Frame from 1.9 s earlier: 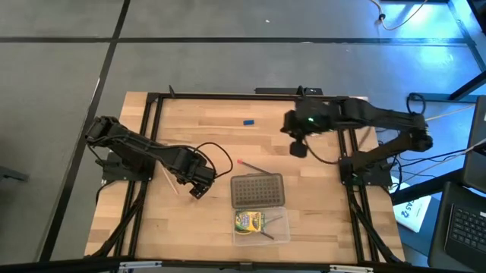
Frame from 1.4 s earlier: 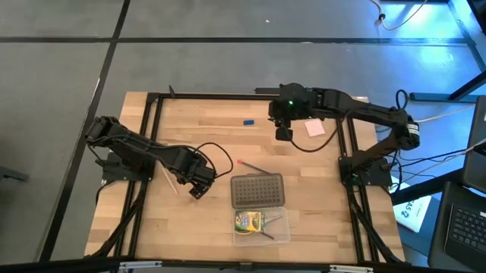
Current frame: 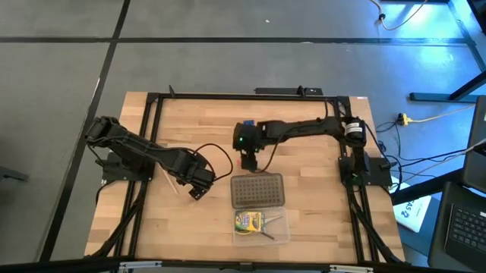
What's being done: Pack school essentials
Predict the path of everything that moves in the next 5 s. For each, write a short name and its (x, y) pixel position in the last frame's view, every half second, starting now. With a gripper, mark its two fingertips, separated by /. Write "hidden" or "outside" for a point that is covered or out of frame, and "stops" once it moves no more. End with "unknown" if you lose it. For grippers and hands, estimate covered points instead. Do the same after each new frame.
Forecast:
gray pencil with red eraser cap: (255, 168) (255, 168) (255, 167) (256, 163) (258, 158) hidden (268, 212) (266, 219) (264, 230) (262, 237) (261, 239)
robot's left gripper: (182, 174)/(195, 188) (183, 174)/(196, 189) (183, 174)/(196, 189) (183, 174)/(196, 189) (183, 174)/(196, 188) (185, 171)/(197, 186) (190, 175)/(200, 192) (196, 184)/(202, 203) (199, 197)/(201, 217) stops
robot's right gripper: (241, 157)/(242, 148) (239, 166)/(240, 157) (240, 166)/(241, 159) (240, 163)/(240, 162) (242, 158)/(242, 156) (243, 163)/(243, 161) (244, 195)/(245, 192) (246, 228)/(247, 225) (240, 230)/(241, 227) stops

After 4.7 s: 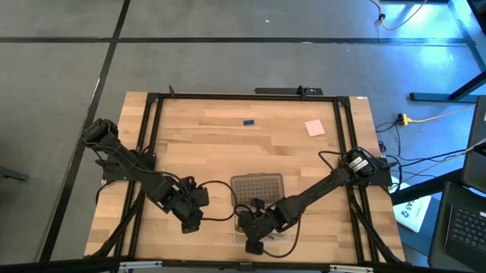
robot's left gripper: (199, 197)/(201, 218) (199, 197)/(201, 218) (199, 197)/(201, 218) (199, 197)/(201, 218) (201, 195)/(204, 216) (205, 185)/(212, 204) (197, 173)/(207, 191) (193, 161)/(204, 177) (194, 161)/(206, 177) stops
robot's right gripper: (243, 229)/(243, 227) (243, 233)/(243, 231) (244, 234)/(244, 230) (247, 243)/(246, 236) (254, 213)/(253, 206) (261, 182)/(262, 174) (273, 157)/(275, 150) (262, 157)/(263, 150) stops

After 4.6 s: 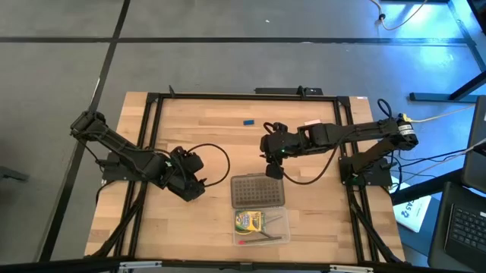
robot's right gripper: (260, 156)/(262, 149) (259, 157)/(260, 150) (255, 157)/(256, 146) (252, 152)/(255, 134) (251, 143)/(254, 127) (250, 131)/(251, 116) (251, 126)/(253, 113) (251, 128)/(252, 115) (252, 128)/(253, 119) (253, 128)/(253, 121) (253, 126)/(253, 123)

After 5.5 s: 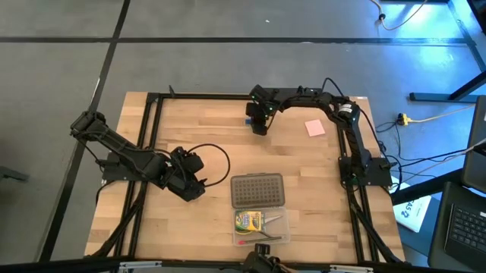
blue eraser: (251, 121) (253, 136) (255, 151) (261, 175) (267, 202) (271, 214) (273, 216) stops
robot's left gripper: (197, 161)/(207, 179) (197, 161)/(207, 179) (197, 161)/(207, 179) (211, 174)/(215, 195) (213, 188)/(212, 211) (214, 188)/(213, 211) (214, 189)/(213, 211) (214, 189)/(213, 212) (214, 189)/(213, 211) (202, 184)/(208, 203) (184, 185)/(199, 195)
robot's right gripper: (253, 123)/(253, 121) (253, 123)/(253, 119) (256, 148)/(256, 144) (267, 187)/(267, 183) (271, 206)/(271, 202) (274, 217)/(274, 213) (278, 218)/(278, 214) (278, 219)/(277, 213) (274, 223)/(273, 214) (268, 211)/(268, 201) (274, 189)/(276, 180)

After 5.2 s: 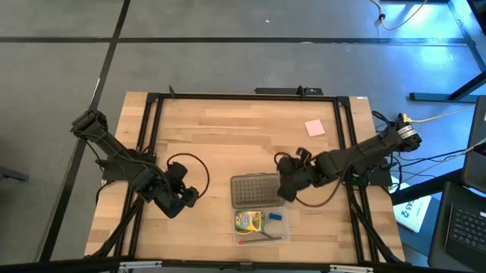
pink sticky note pad: (314, 127) hidden hidden hidden hidden hidden hidden hidden (311, 130) (306, 133) (304, 135)
robot's left gripper: (181, 184)/(197, 193) (187, 167)/(202, 178) (225, 144)/(230, 164) (233, 131)/(235, 152) stops
robot's right gripper: (280, 177)/(284, 169) (304, 152)/(310, 145) (311, 142)/(317, 135) (312, 136)/(319, 130) (306, 135)/(313, 131) (316, 135)/(323, 132) (314, 132)/(321, 130) (311, 131)/(319, 129) (305, 135)/(313, 133) (299, 140)/(306, 138) (298, 138)/(305, 136)

